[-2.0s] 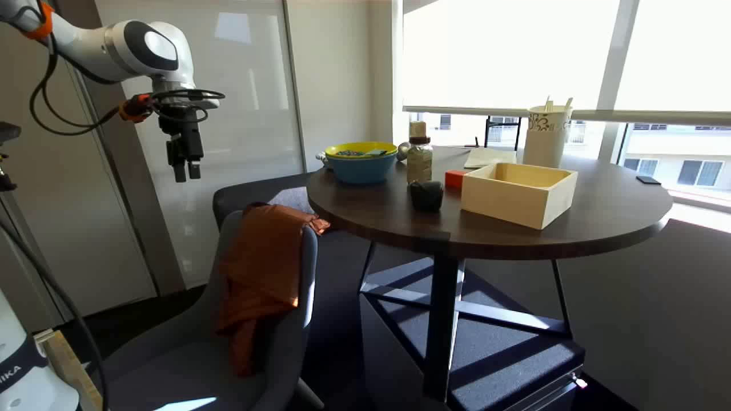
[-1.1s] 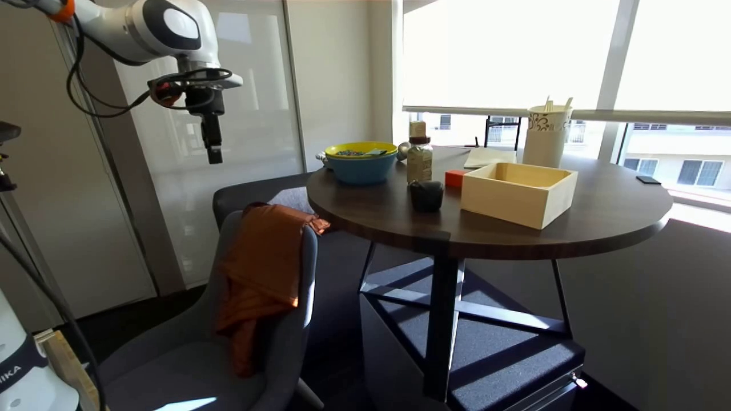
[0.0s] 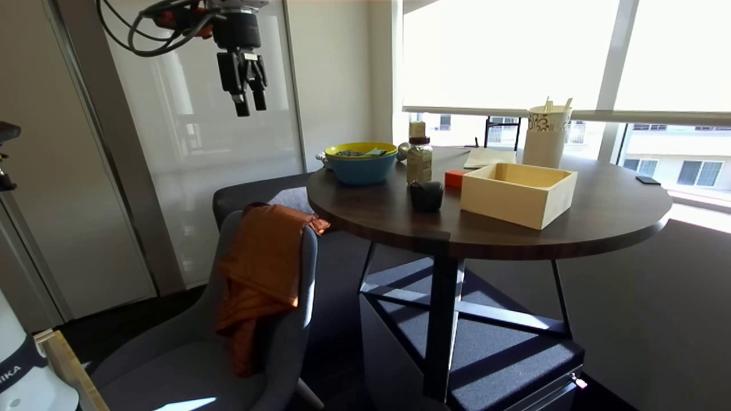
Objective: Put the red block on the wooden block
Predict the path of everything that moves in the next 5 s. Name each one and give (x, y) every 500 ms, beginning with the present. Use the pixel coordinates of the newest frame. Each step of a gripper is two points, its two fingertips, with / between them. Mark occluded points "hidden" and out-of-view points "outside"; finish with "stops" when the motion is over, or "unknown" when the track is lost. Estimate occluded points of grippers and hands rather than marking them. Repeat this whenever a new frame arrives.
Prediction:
gripper: (245, 116)/(262, 110) (278, 99)/(302, 91) (349, 72)/(381, 60) (351, 77)/(385, 65) (409, 91)/(441, 73) (438, 120)/(468, 103) (443, 131)/(467, 114) (462, 161)/(479, 144) (458, 174)/(472, 160) (451, 181)/(466, 169) (448, 181)/(465, 170)

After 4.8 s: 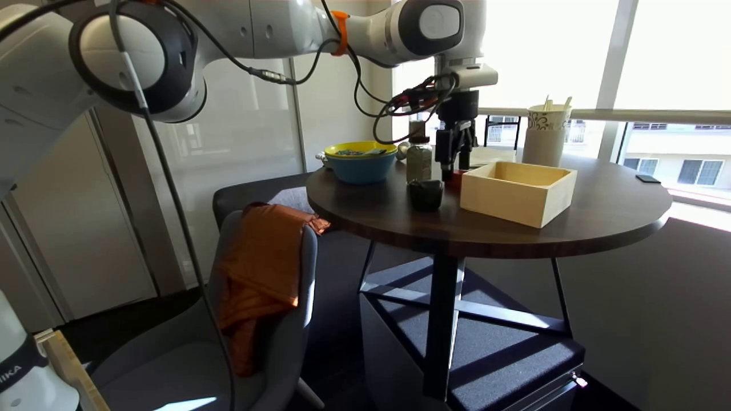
red block: (460, 179) (460, 179) (460, 177) (460, 169) (464, 131) (452, 78) (415, 60) (415, 63) (407, 74) (407, 86) (410, 98)
gripper: (448, 181)/(464, 170) (447, 185)/(466, 175) (451, 189)/(462, 183) (458, 178)/(466, 173) (468, 140)/(476, 134) (452, 83)/(459, 78) (416, 66)/(420, 63) (417, 68)/(421, 66) (407, 81)/(411, 80) (408, 89)/(412, 87) (411, 104)/(415, 102)

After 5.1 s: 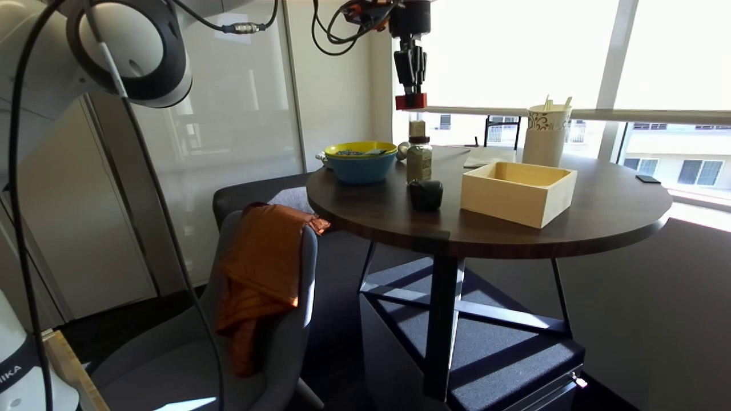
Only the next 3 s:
gripper: (411, 106)/(416, 105) (413, 115)/(418, 114) (415, 118)/(420, 116) (415, 118)/(420, 116) (411, 116)/(423, 112) (412, 103)/(427, 99) (421, 29)/(423, 30)

